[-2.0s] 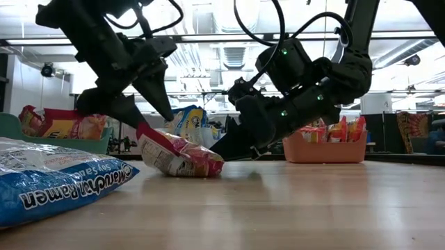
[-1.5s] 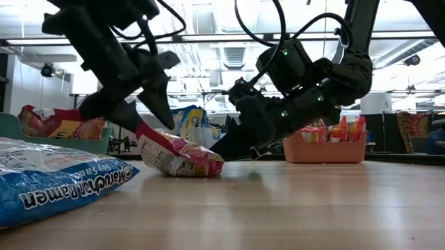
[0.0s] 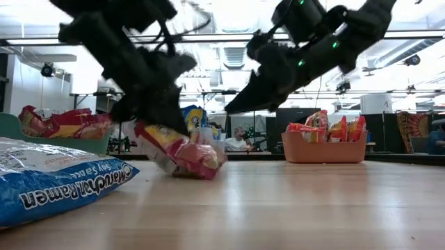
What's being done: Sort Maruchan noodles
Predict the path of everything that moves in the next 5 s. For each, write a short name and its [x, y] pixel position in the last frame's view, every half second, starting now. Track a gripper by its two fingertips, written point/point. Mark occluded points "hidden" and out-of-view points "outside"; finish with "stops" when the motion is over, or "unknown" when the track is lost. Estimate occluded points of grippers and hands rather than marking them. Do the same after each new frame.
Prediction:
red Maruchan ramen packet: [181, 151] [167, 74] [123, 84] [132, 155] [132, 155] [132, 155] [132, 155] [132, 155] [154, 156] [190, 157] [215, 158]
robot's left gripper: [183, 140]/[185, 139] [181, 60]/[181, 59] [129, 25]/[129, 24] [110, 53]/[109, 54] [151, 82]/[151, 82] [158, 130]/[159, 132] [183, 121]/[184, 122] [152, 136]/[152, 138] [165, 122]/[165, 124] [160, 150]/[161, 152] [239, 105]/[240, 106]
robot's right gripper: [225, 112]/[225, 112] [266, 87]/[266, 88] [275, 95]/[275, 95] stops

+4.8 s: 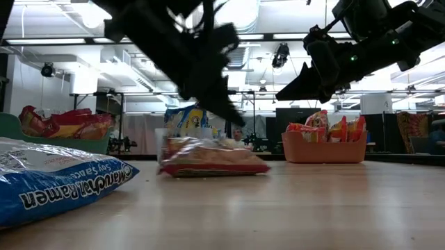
red Maruchan ramen packet: [211, 158] [220, 158] [220, 158] [220, 158] [220, 157] [220, 158] [221, 160] [226, 155] [230, 155] stops
robot's left gripper: [237, 126]/[238, 126] [212, 101]/[212, 102] [197, 102]/[197, 104] [193, 117]/[196, 121] [189, 114]/[197, 113] [196, 129]/[205, 124] [204, 150]/[212, 145] [212, 142]/[212, 141] [208, 81]/[208, 81] [197, 74]/[198, 72] [197, 124]/[205, 120]
robot's right gripper: [276, 98]/[276, 98] [273, 95]/[273, 95] [263, 106]/[263, 107] [260, 164]/[260, 164] [261, 181]/[261, 181] [261, 181]/[261, 181] [261, 180]/[261, 180] [258, 164]/[258, 164] [271, 83]/[270, 84] [285, 94]/[285, 95] [270, 152]/[270, 153]

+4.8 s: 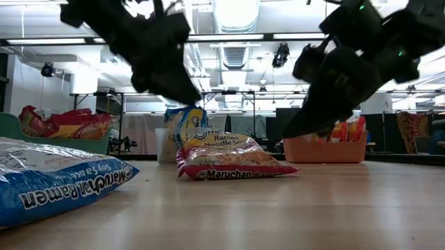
red Maruchan ramen packet: [232, 158] [229, 157] [226, 157] [212, 133] [143, 74] [84, 79] [31, 102] [14, 109] [6, 111] stops
robot's left gripper: [194, 101]/[199, 96] [204, 148]/[213, 148] [213, 151]/[218, 151] [213, 120]/[213, 120] [161, 37]/[161, 37] [82, 23]/[82, 23] [64, 59]/[64, 59] [46, 115]/[46, 115] [52, 112]/[52, 112] [31, 95]/[31, 95] [76, 98]/[76, 98]
robot's right gripper: [283, 134]/[283, 135] [268, 180]/[268, 180] [261, 178]/[261, 179] [268, 135]/[268, 135] [277, 67]/[277, 67] [279, 84]/[279, 84] [278, 100]/[277, 100] [276, 107]/[276, 107] [275, 106]/[275, 107] [275, 106]/[275, 107] [271, 102]/[271, 103]

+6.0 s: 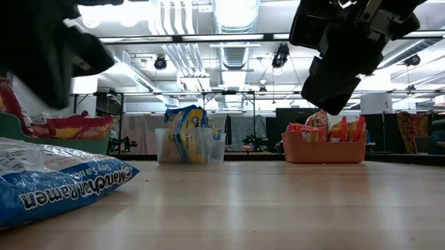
blue soy sauce ramen packet: [47, 180] [47, 169] [142, 164] [142, 164] [143, 165] [143, 165] [141, 163] [137, 158] [134, 153] [133, 150] [143, 123]
robot's left gripper: [70, 102]/[70, 102] [43, 169]/[43, 169] [171, 84]/[171, 84] [100, 141]/[100, 141] [117, 163]/[117, 163] [117, 173]/[117, 173] [122, 178]/[122, 178] [123, 180]/[123, 180] [125, 178]/[125, 178] [125, 160]/[125, 160] [137, 55]/[137, 55]
robot's right gripper: [311, 93]/[310, 94] [301, 96]/[300, 97] [285, 100]/[285, 101] [252, 95]/[254, 98] [233, 134]/[247, 151] [204, 147]/[222, 169] [182, 148]/[201, 170] [160, 134]/[173, 158] [157, 128]/[162, 141] [161, 134]/[161, 135] [166, 95]/[166, 95]

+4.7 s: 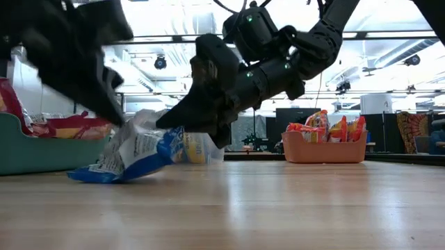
blue soy sauce ramen packet: [132, 149] [151, 106] [188, 55] [198, 91] [205, 120] [202, 118] stops
robot's left gripper: [121, 129]/[121, 129] [144, 35]/[144, 35] [141, 9]/[141, 9] [136, 10]/[136, 10] [137, 17]/[137, 17] [140, 22]/[140, 22] [140, 23]/[140, 23] [142, 23]/[142, 23] [160, 22]/[160, 22] [199, 53]/[199, 53] [203, 91]/[203, 91]
robot's right gripper: [161, 125]/[161, 126] [168, 78]/[168, 78] [199, 35]/[199, 35] [218, 77]/[218, 77] [206, 104]/[206, 104] [196, 100]/[198, 99] [194, 102]/[197, 102] [198, 83]/[201, 83] [237, 39]/[237, 44] [265, 46]/[263, 52] [272, 48]/[269, 53]

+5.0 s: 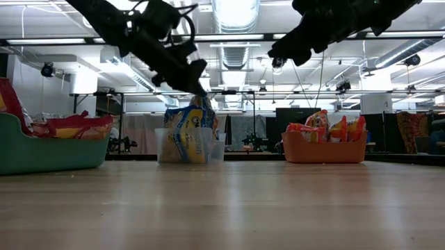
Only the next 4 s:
blue soy sauce ramen packet: [200, 117] [193, 125] [192, 126] [191, 127] [191, 128] [191, 129] [192, 131] stops
robot's left gripper: [203, 91]/[203, 91] [189, 108]/[189, 108] [186, 112]/[186, 112] [190, 124]/[190, 124] [190, 100]/[190, 100] [184, 108]/[184, 108] [189, 119]/[189, 119] [185, 109]/[185, 109] [192, 121]/[192, 121]
robot's right gripper: [272, 48]/[269, 53] [274, 52]/[270, 57] [273, 52]/[270, 57] [274, 53]/[271, 59] [275, 55]/[271, 61] stops

